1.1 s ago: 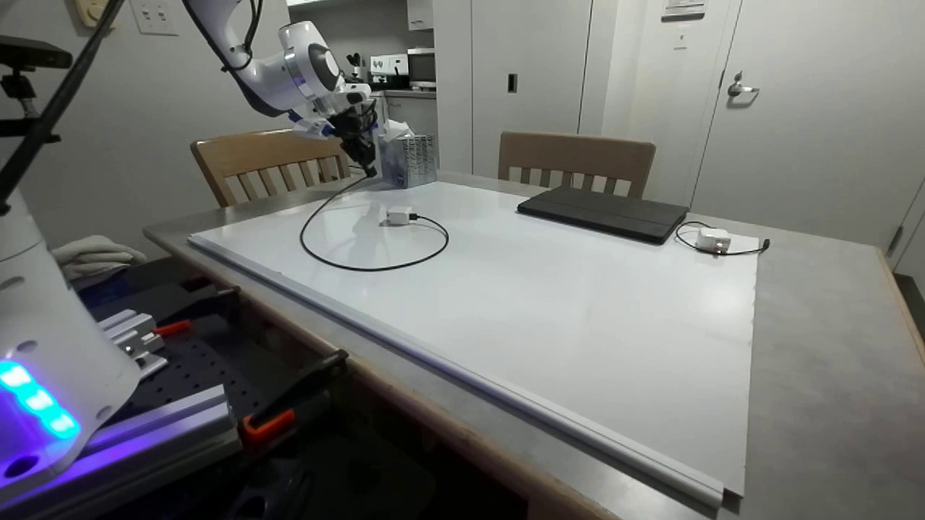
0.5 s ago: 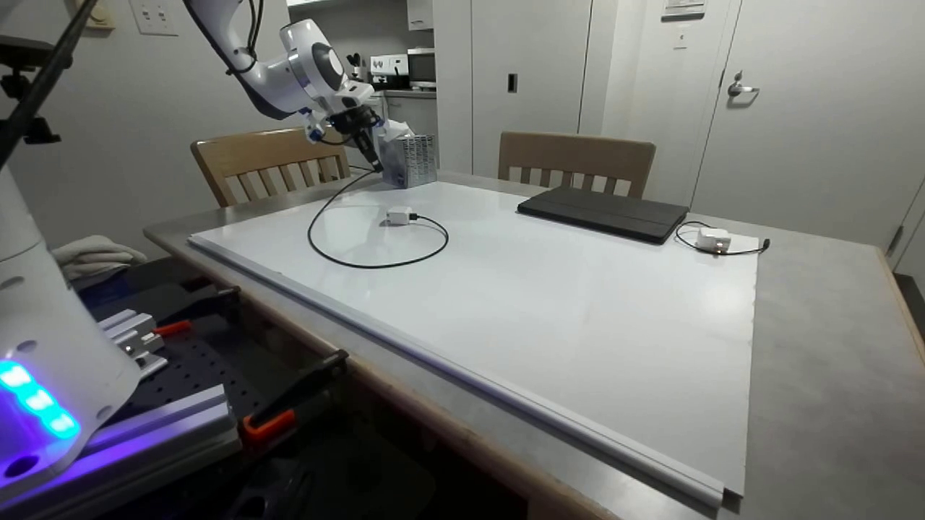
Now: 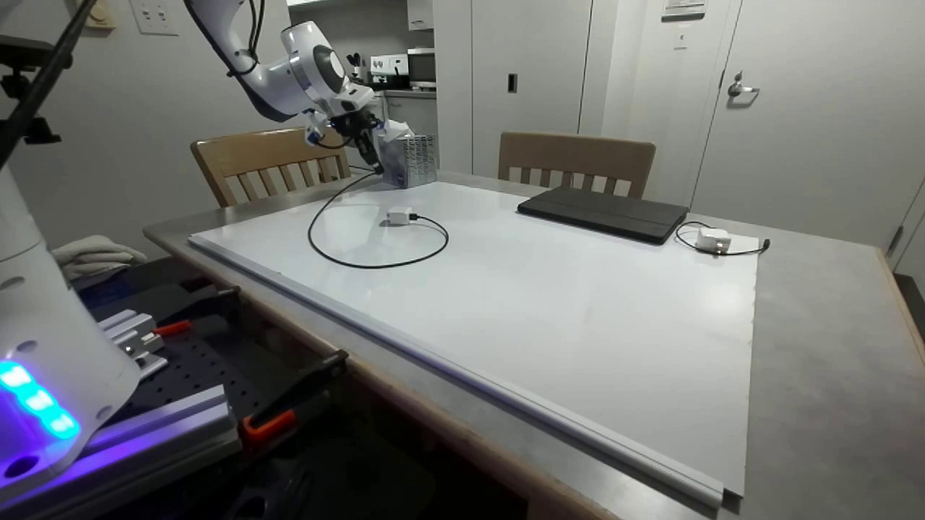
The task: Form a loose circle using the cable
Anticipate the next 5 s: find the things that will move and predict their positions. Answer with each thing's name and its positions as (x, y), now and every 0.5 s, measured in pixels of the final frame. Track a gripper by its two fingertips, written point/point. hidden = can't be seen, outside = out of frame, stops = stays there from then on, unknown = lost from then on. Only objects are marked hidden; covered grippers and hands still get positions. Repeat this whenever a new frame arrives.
black cable: (373, 228) (376, 225) (379, 224) (379, 224) (378, 225) (376, 225) (387, 225) (400, 225) (412, 225) (416, 225) (429, 222)
gripper: (380, 171)/(380, 170) (397, 167)/(398, 165) (419, 171)/(419, 170) (432, 167)/(433, 166) (425, 173)/(426, 172) (422, 180)/(422, 180) (448, 172)/(449, 172) (481, 172)/(482, 171) (508, 178)/(510, 177) (513, 179)/(515, 178) (543, 185)/(545, 185)

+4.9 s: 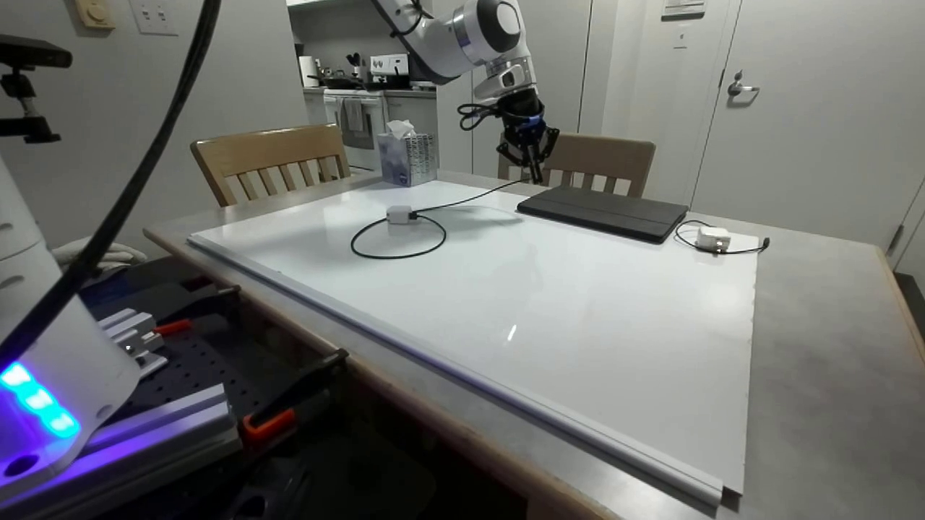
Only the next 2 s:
gripper: (536, 183)/(538, 182) (557, 193)/(560, 192) (532, 200)/(535, 199) (507, 220)/(510, 220) (489, 228)/(495, 229)

